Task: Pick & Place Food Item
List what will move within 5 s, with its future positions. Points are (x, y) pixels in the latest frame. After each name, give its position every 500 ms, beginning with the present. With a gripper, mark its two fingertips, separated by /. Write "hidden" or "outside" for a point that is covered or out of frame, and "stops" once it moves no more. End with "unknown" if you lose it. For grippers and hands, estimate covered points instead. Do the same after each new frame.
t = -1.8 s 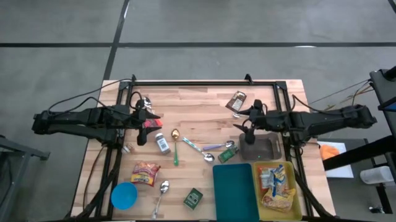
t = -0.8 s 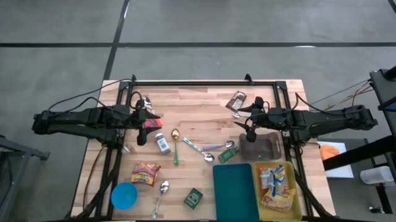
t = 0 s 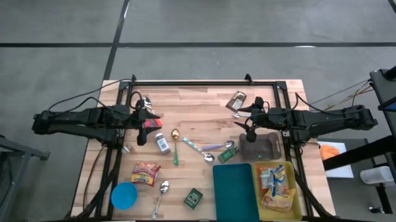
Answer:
robot's left gripper: (161, 118)/(161, 127) (158, 129)/(160, 136) (160, 139)/(163, 146) (160, 157)/(163, 166) (157, 162)/(161, 171) (157, 162)/(159, 172) (160, 160)/(160, 169) (160, 162)/(159, 171) (159, 164)/(159, 173) stops

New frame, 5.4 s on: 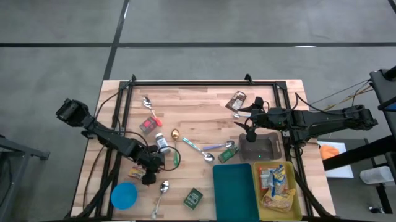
red and yellow snack bag: (143, 171) (144, 171) (162, 173) (179, 172) (194, 175) (199, 177) stops
robot's left gripper: (159, 170)/(159, 171) (161, 171)/(161, 172) (176, 169)/(176, 170) (190, 165)/(190, 166) (207, 172)/(206, 173) (210, 173)/(210, 174) (210, 172)/(210, 173) (210, 172)/(211, 173) (210, 168)/(211, 176) (207, 162)/(207, 173) (186, 147)/(186, 159)

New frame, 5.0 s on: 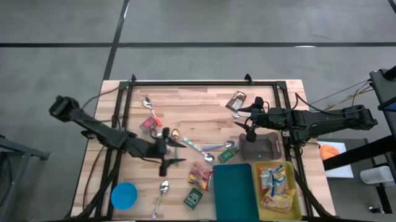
robot's left gripper: (186, 147)/(186, 159) (162, 142)/(159, 153) (160, 140)/(156, 151) (160, 140)/(156, 151) (160, 140)/(156, 151) (160, 140)/(157, 152) (160, 142)/(157, 153) stops
robot's right gripper: (234, 122)/(237, 111) (234, 122)/(237, 111) (234, 122)/(237, 111) (234, 122)/(237, 110) (233, 124)/(236, 113) (232, 126)/(235, 118) (222, 142)/(223, 133) (212, 160)/(212, 148) (210, 171)/(210, 159) (210, 172)/(211, 161) (210, 175)/(211, 163)

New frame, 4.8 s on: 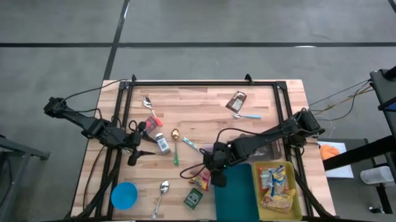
red and yellow snack bag: (200, 176) (200, 176) (200, 176) (200, 176) (200, 175) (204, 172) (209, 165) (214, 158) (220, 159) (240, 169) (257, 183)
robot's right gripper: (211, 174)/(212, 163) (210, 175)/(211, 164) (210, 177)/(211, 166) (210, 175)/(211, 167) (210, 170)/(210, 170) (211, 169)/(211, 169) (215, 161)/(215, 161) (219, 154)/(219, 154) (223, 156)/(224, 156) (243, 172)/(243, 172) (268, 195)/(268, 195)

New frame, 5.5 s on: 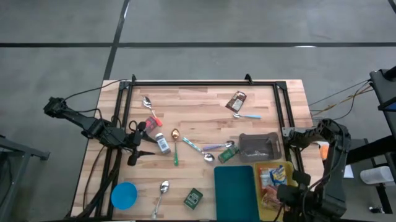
red and yellow snack bag: (273, 197) (269, 191) (266, 185) stops
robot's right gripper: (286, 196)/(286, 196) (276, 188)/(276, 188) (275, 182)/(275, 182) (274, 184)/(277, 181) (270, 185)/(275, 177) (258, 179)/(262, 170) (246, 178)/(250, 168) (226, 178)/(228, 168) (213, 164)/(214, 154) (215, 142)/(218, 133) (222, 116)/(227, 109)

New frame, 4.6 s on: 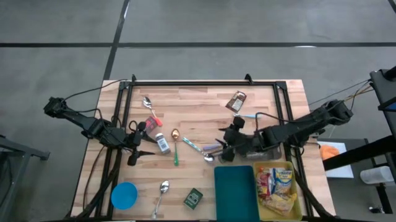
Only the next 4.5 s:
robot's right gripper: (216, 138)/(219, 130) (224, 114)/(228, 107) (228, 112)/(233, 106) (233, 100)/(240, 97) (239, 101)/(246, 98) (234, 102)/(240, 99) (234, 106)/(241, 103) (236, 108)/(243, 107) (237, 94)/(244, 91) (238, 102)/(245, 100)

